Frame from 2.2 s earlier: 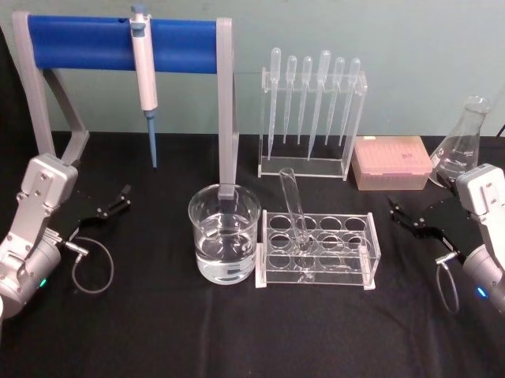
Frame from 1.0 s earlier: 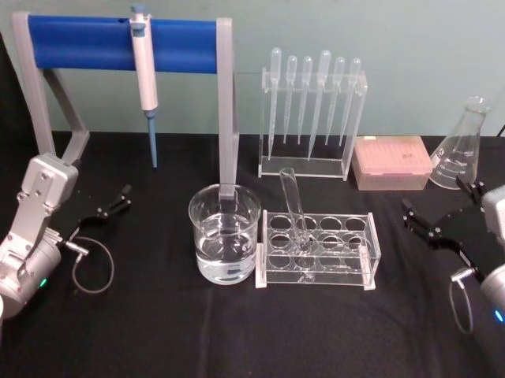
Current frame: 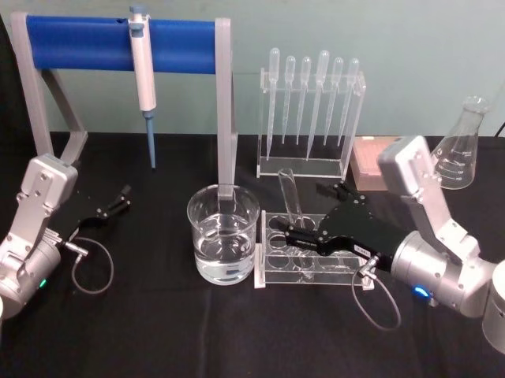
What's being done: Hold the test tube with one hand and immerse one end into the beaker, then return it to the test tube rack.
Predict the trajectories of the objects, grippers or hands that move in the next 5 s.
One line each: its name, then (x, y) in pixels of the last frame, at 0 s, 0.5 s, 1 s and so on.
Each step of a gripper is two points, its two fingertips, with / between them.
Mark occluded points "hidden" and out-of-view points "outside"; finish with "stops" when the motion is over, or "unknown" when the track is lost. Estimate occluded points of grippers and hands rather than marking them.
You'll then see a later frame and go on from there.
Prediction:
clear glass test tube: (297, 224) (297, 224) (298, 221) (303, 202) (309, 178) (312, 169) stops
robot's right gripper: (282, 225)/(319, 189) (276, 223)/(305, 191) (282, 203)/(296, 189) (285, 183)/(294, 175) (298, 146)/(309, 138) stops

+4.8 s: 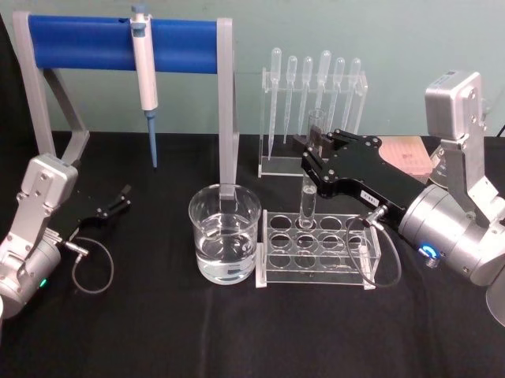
clear glass test tube: (312, 169) (312, 169) (312, 169) (304, 169) (268, 169) (232, 170) (226, 183) (226, 200) stops
robot's right gripper: (298, 145)/(309, 138) (298, 145)/(309, 138) (298, 145)/(309, 138) (297, 138)/(308, 131) (236, 108)/(247, 100) (208, 140)/(219, 132) (210, 173)/(221, 165) (211, 179)/(222, 172) stops

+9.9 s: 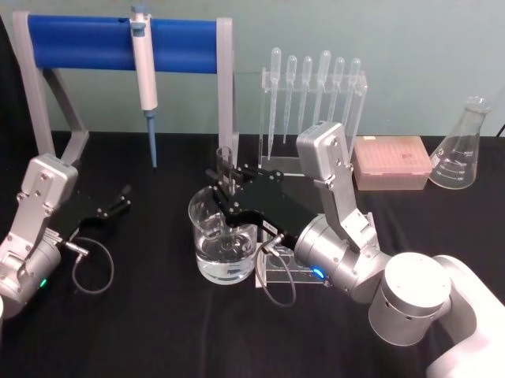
clear glass test tube: (226, 203) (226, 203) (226, 203) (226, 203) (226, 203) (226, 203) (226, 203) (226, 202) (226, 201) (226, 200) (257, 153)
robot's right gripper: (211, 179)/(221, 171) (211, 179)/(221, 171) (211, 179)/(221, 171) (211, 179)/(221, 171) (211, 179)/(221, 172) (211, 179)/(221, 172) (211, 179)/(221, 171) (211, 179)/(221, 171) (211, 179)/(221, 171) (211, 175)/(222, 167) (220, 121)/(231, 113)

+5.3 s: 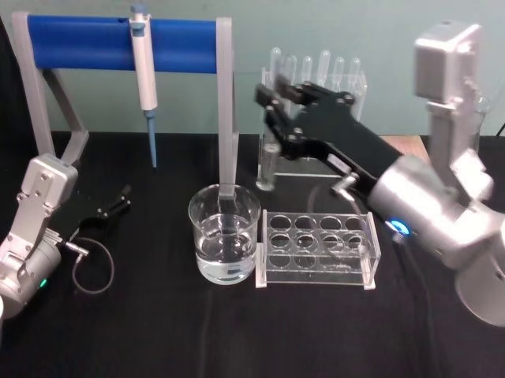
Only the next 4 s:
clear glass test tube: (275, 125) (318, 166) (320, 189) (313, 199) (309, 213) (305, 220) stops
robot's right gripper: (263, 97)/(276, 89) (314, 145)/(326, 138) (311, 161)/(322, 155) (301, 175)/(312, 168) (298, 191)/(309, 184) (292, 200)/(306, 191) (311, 234)/(349, 213) (397, 216)/(450, 202) (390, 210)/(440, 197)

